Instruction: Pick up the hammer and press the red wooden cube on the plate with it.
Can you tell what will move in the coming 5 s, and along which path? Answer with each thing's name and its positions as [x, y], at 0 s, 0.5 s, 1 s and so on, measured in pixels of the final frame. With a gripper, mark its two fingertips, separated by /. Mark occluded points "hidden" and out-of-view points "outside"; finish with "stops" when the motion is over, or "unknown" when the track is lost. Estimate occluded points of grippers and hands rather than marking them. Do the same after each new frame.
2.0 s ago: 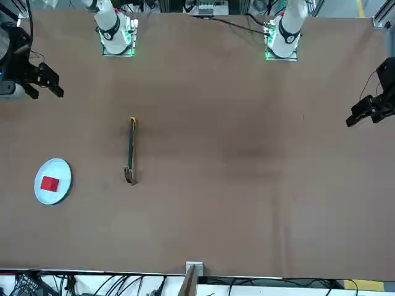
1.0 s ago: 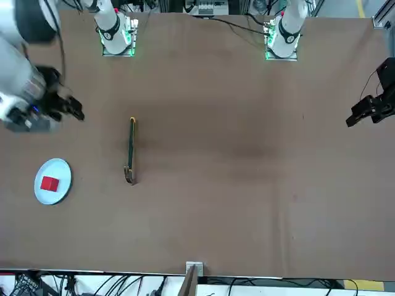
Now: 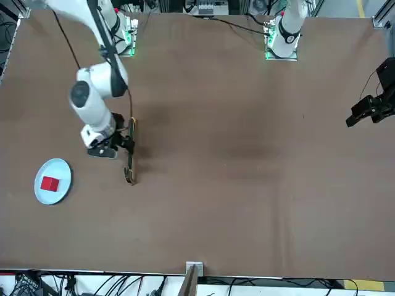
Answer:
claw hammer with green and yellow handle: [131, 152] [131, 152] [131, 152] [124, 152] [114, 153] [69, 147] [39, 141] [35, 143] [39, 148] [34, 146] [43, 149]
left black gripper: [133, 152]/[117, 150] [138, 156]/[123, 154] [137, 158]/[128, 158] [128, 161]/[122, 160] [117, 163]/[111, 162] [74, 158]/[68, 158] [45, 152]/[39, 151] [41, 153]/[35, 153] [46, 158]/[39, 158] [41, 157]/[35, 157] [49, 158]/[43, 158]

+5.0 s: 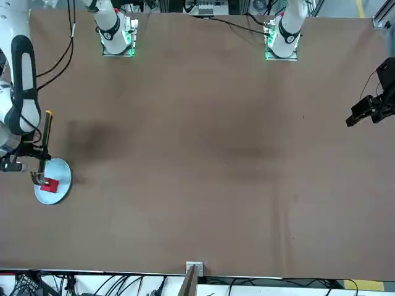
claw hammer with green and yellow handle: [43, 149] [33, 148] [38, 148] [43, 151] [62, 150] [102, 153] [126, 158] [133, 158] stops
left black gripper: [49, 158]/[43, 158] [40, 159]/[34, 159] [44, 159]/[38, 159] [50, 161]/[44, 161] [69, 162]/[63, 162] [109, 164]/[102, 165] [131, 168]/[126, 168] [137, 167]/[131, 166] [137, 166]/[131, 165] [140, 166]/[130, 166] [132, 160]/[116, 160]

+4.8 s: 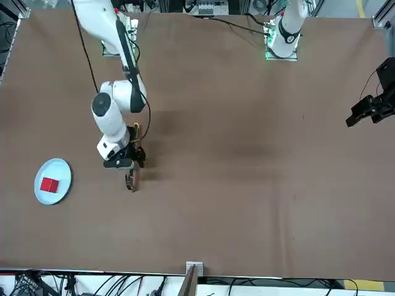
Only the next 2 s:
left black gripper: [143, 166]/[128, 166] [122, 153]/[104, 154] [101, 139]/[80, 142] [82, 126]/[58, 130] [69, 113]/[44, 118]

